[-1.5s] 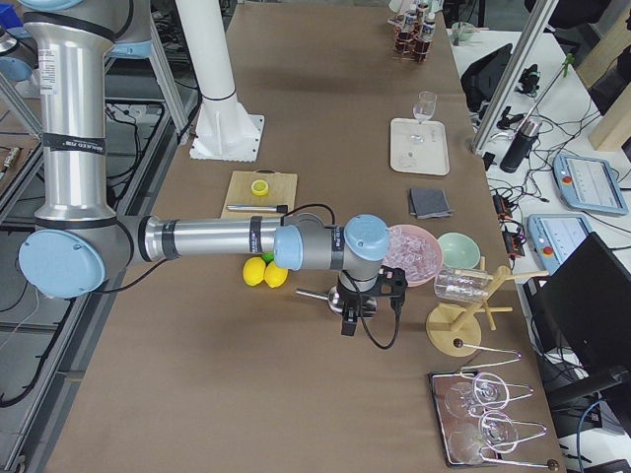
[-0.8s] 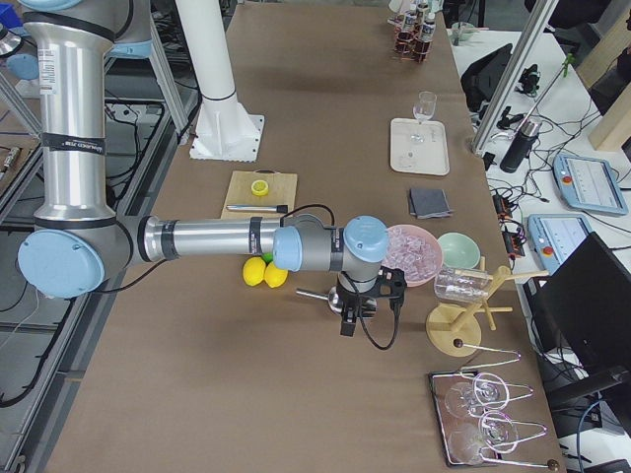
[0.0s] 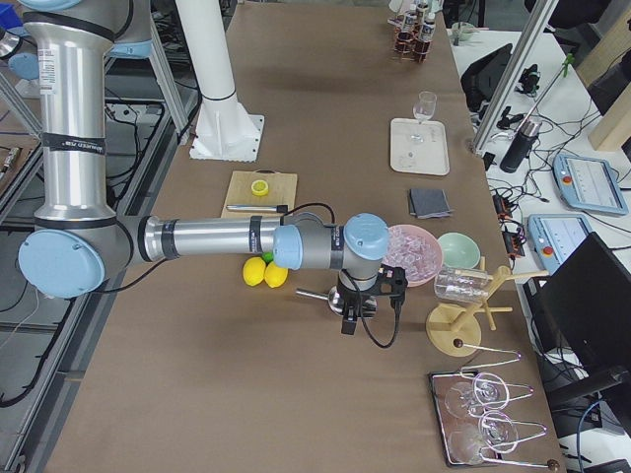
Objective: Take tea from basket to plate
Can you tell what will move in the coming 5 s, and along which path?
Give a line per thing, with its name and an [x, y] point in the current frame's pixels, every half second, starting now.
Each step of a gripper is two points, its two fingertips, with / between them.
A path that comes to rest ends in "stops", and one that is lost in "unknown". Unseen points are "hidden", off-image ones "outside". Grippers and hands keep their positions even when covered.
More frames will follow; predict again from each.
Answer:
robot's left gripper: outside/[329, 1] outside outside outside outside outside outside outside outside outside outside
robot's right gripper: [351, 296]/[347, 329] [351, 296]/[347, 329] [358, 274]/[358, 307] [358, 232]/[373, 260] [355, 199]/[378, 218] [363, 165]/[388, 180] [358, 157]/[382, 170] [345, 133]/[369, 140] [340, 109]/[364, 112] [335, 106]/[360, 109] [335, 103]/[359, 106]

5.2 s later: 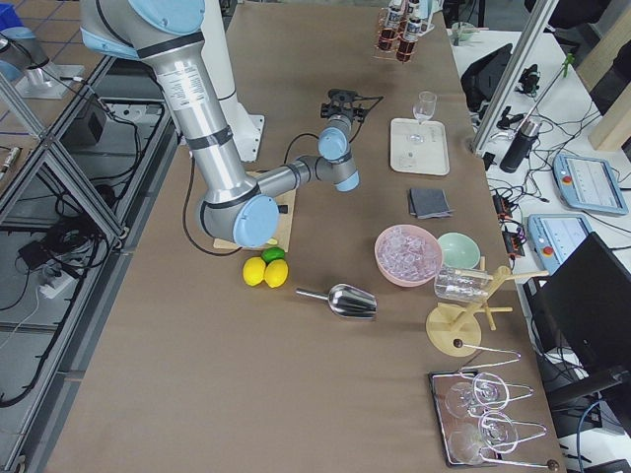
tea bottle with white cap: [409, 37] [390, 76] [368, 108] [358, 121] [350, 131] [349, 131] [349, 131] [350, 131] [350, 131] [352, 127] [355, 122]
copper wire bottle basket: [398, 33] [378, 71] [357, 102] [346, 113] [337, 122] stops
robot's left gripper: outside [385, 20]/[390, 18] [359, 53]/[365, 52] [342, 71]/[348, 70] [337, 79]/[343, 77] stops
robot's right gripper: [335, 104]/[359, 107] [334, 106]/[359, 109] [334, 106]/[358, 110] [334, 107]/[358, 110] [334, 107]/[358, 110] [337, 107]/[361, 110] [347, 104]/[371, 109] [348, 104]/[371, 109] [344, 106]/[367, 111] [349, 107]/[361, 109] [353, 101]/[362, 103]

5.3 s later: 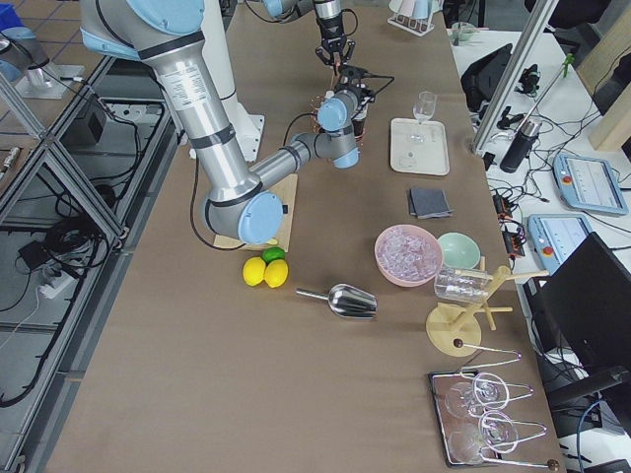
tea bottle with white cap: [357, 118] [379, 114] [400, 109] [415, 115] [428, 122] [420, 133] [416, 139] stops
copper wire bottle basket: [336, 121] [342, 112] [347, 102] [366, 79] [387, 52] [409, 37] stops
robot's left gripper: [337, 78]/[343, 77] [338, 77]/[344, 76] [350, 59]/[356, 57] [368, 31]/[374, 30] [394, 1]/[399, 0] outside outside outside outside outside outside
robot's right gripper: [358, 87]/[367, 89] [372, 60]/[381, 62] [404, 69]/[413, 72] [431, 85]/[440, 89] [438, 93]/[446, 97] [426, 106]/[433, 109] [419, 115]/[426, 119] [418, 113]/[425, 117] [411, 108]/[428, 117] [415, 107]/[437, 117] [411, 125]/[432, 139]

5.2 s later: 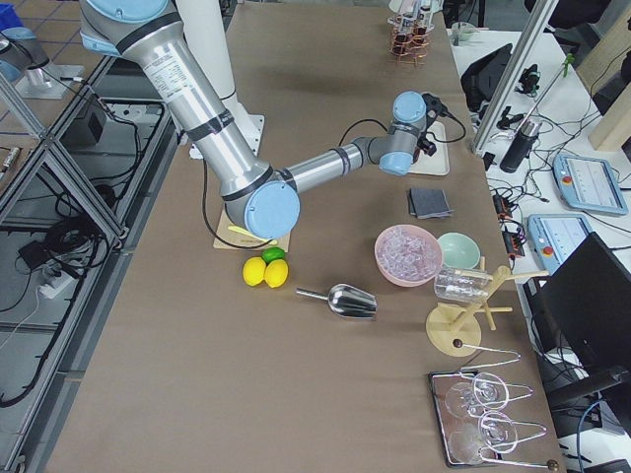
robot's right gripper: [407, 136]/[426, 152] [400, 177]/[414, 199] [401, 211]/[404, 238] [390, 222]/[385, 249] [360, 263]/[351, 290] [327, 300]/[326, 332] [320, 315]/[326, 348] [320, 317]/[325, 350] [321, 321]/[322, 355] [320, 326]/[320, 360] [319, 327]/[318, 362]

